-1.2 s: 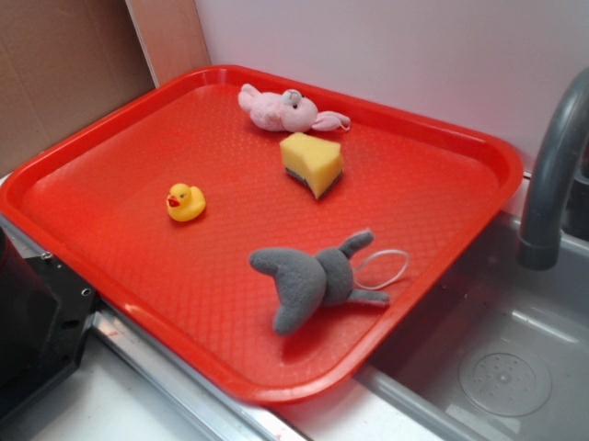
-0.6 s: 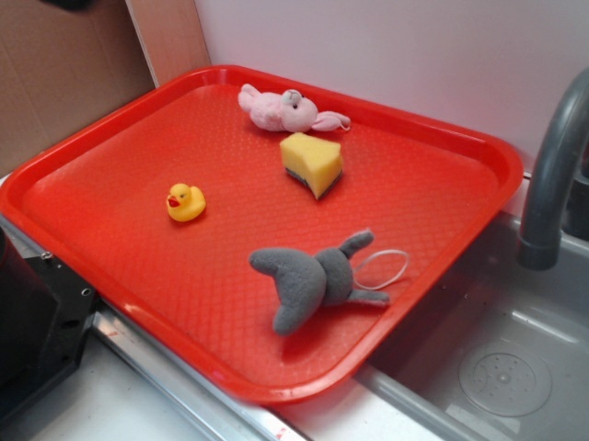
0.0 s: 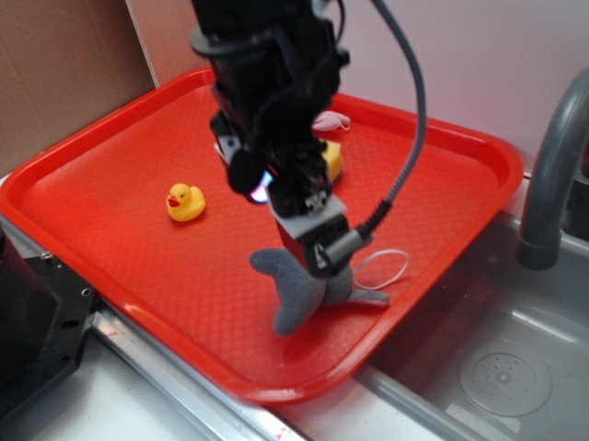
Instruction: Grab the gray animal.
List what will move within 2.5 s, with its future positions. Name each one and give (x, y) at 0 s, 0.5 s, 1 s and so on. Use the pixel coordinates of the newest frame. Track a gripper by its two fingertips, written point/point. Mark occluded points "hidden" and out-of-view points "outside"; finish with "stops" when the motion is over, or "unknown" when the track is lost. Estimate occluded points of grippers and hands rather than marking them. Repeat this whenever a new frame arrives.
gray plush animal: (313, 280) (314, 282) (319, 281) (301, 245) (181, 134) (61, 22)
robot's right gripper: (276, 174)/(327, 222) (268, 217)/(328, 261) (312, 265)/(356, 314) (301, 245)/(330, 278) (163, 59)/(193, 72) outside

